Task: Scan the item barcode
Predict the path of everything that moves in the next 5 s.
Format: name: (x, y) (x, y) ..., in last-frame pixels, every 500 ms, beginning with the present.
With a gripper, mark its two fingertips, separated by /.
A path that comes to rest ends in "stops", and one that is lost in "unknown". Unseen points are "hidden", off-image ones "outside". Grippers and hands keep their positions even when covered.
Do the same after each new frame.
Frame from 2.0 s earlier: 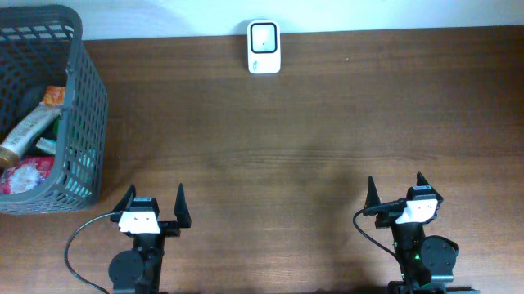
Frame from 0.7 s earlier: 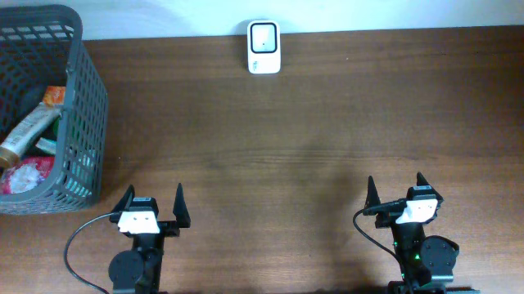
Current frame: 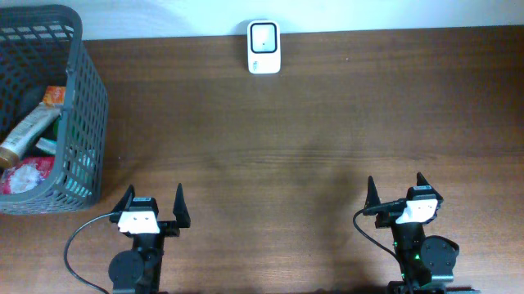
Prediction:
red and purple packet: (26, 175) (26, 175) (26, 175) (26, 175) (26, 175) (26, 175) hidden hidden hidden hidden (103, 26)
white tube with gold cap: (27, 133) (27, 133) (27, 133) (27, 133) (27, 133) (27, 133) (27, 133) (26, 133) (27, 135) (31, 140) (35, 145)
left gripper: (132, 185)/(180, 183) (132, 185)/(180, 183) (109, 161)/(153, 159) (51, 101)/(86, 100) (8, 62)/(34, 65) (30, 105)/(38, 127) (40, 142)/(36, 166) (40, 158)/(32, 178) (46, 140)/(38, 161) (64, 87)/(60, 110) (81, 33)/(81, 59)

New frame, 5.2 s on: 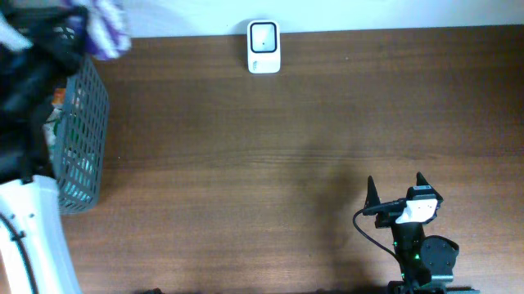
red and purple packet: (103, 26) (233, 85) (291, 123) stops
left gripper: (88, 11)/(90, 39) (226, 68)/(235, 92) (203, 66)/(214, 90) (61, 44)/(75, 78) (20, 102)/(16, 135) (27, 126)/(34, 148) (31, 143)/(46, 154) (26, 139)/(41, 150) outside outside (25, 149)/(43, 154)

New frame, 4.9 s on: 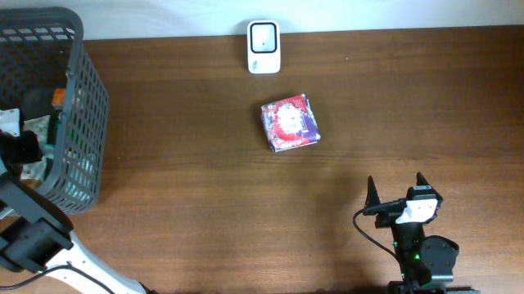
white tube with gold cap: (34, 153) (34, 151) (27, 143) (6, 63) (140, 47) (242, 98) (264, 125) stops
left gripper: (25, 149)/(43, 154) (25, 152)/(43, 155) (20, 147)/(38, 145) outside (170, 59)/(188, 54) (236, 107)/(257, 104) (256, 128)/(276, 128) (174, 76)/(194, 86) (32, 33)/(51, 53) (9, 86)/(15, 101) (32, 109)/(29, 128)

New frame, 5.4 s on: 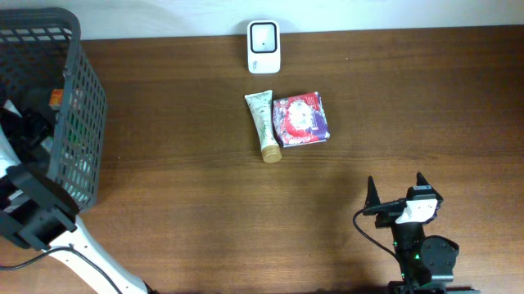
small teal tissue pack: (50, 147) (53, 150) hidden (10, 66) (119, 57) (214, 86) (250, 144) stops
left gripper: (51, 127)/(39, 150) (54, 132)/(44, 152) (56, 136)/(46, 155) (17, 80)/(13, 98) (113, 43)/(116, 66) (208, 70)/(220, 86) (242, 131)/(264, 129) (105, 2)/(120, 29) outside (61, 153)/(51, 170) (69, 161)/(59, 178)

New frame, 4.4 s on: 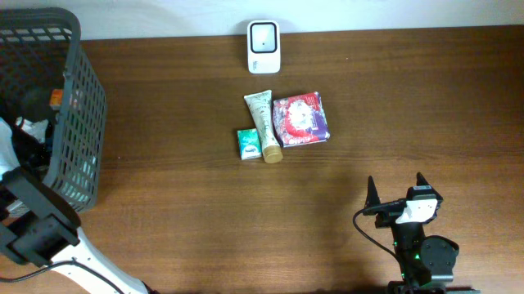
mint green pouch: (76, 179) (76, 179) (46, 133) (42, 33) (158, 82) (229, 123) stops
left gripper: (59, 151)/(49, 168) (67, 160)/(57, 176) (72, 165)/(62, 181) (56, 10)/(47, 31) (152, 78)/(162, 82) (186, 111)/(206, 106) (101, 72)/(119, 80) (16, 34)/(33, 53) (42, 65)/(46, 87) (37, 79)/(40, 100) (25, 64)/(34, 83)

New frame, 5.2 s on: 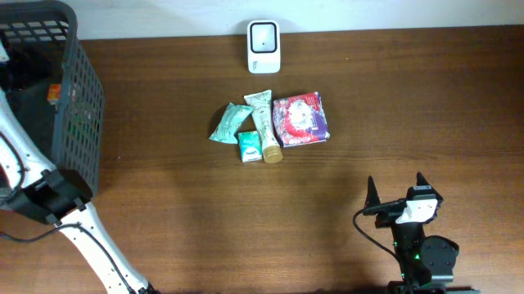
grey plastic basket: (47, 107) (47, 107) (47, 107) (47, 107) (47, 118) (47, 125) stops
small orange pack: (57, 94) (57, 94) (57, 94) (57, 94) (57, 103) stops
left gripper: (43, 56)/(49, 78) (34, 51)/(43, 72) (4, 61)/(15, 82) outside outside outside (31, 80)/(44, 101) (38, 84)/(47, 106) (49, 91)/(52, 113) (60, 98)/(56, 121) (64, 97)/(59, 120)

